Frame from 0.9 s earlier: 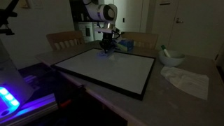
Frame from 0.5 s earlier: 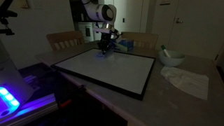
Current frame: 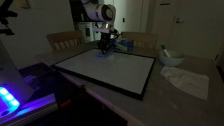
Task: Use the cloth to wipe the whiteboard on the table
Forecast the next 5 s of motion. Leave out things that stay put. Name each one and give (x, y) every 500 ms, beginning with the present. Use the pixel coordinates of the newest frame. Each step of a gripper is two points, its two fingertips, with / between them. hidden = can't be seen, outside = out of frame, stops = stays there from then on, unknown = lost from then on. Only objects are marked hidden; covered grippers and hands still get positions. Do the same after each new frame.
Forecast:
light blue cloth: (104, 54) (100, 55) (93, 58) (87, 60) (81, 61) (75, 61) (70, 60) (65, 61) (68, 62) (73, 63) (77, 61)
gripper: (103, 55)/(102, 55) (99, 56)/(98, 56) (93, 59)/(92, 59) (86, 61)/(85, 61) (82, 62)/(81, 62) (78, 62)/(77, 61) (74, 62)/(73, 62) (68, 62)/(67, 62) (70, 64)/(69, 63) (73, 64)/(72, 63) (77, 62)/(76, 62)

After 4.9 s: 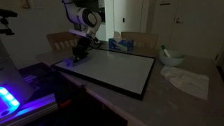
light blue cloth: (76, 62) (80, 60) (83, 58) (87, 56) (89, 56) (90, 55) (90, 54) (90, 53) stops
gripper: (76, 62)/(75, 62) (80, 61)/(79, 60) (83, 60)/(82, 59) (87, 58)/(86, 58) (90, 56)/(89, 56) (90, 56)/(90, 56) (90, 55)/(89, 55) (90, 55)/(89, 54) (91, 54)/(90, 54) (92, 53)/(91, 53) (93, 53)/(89, 52)

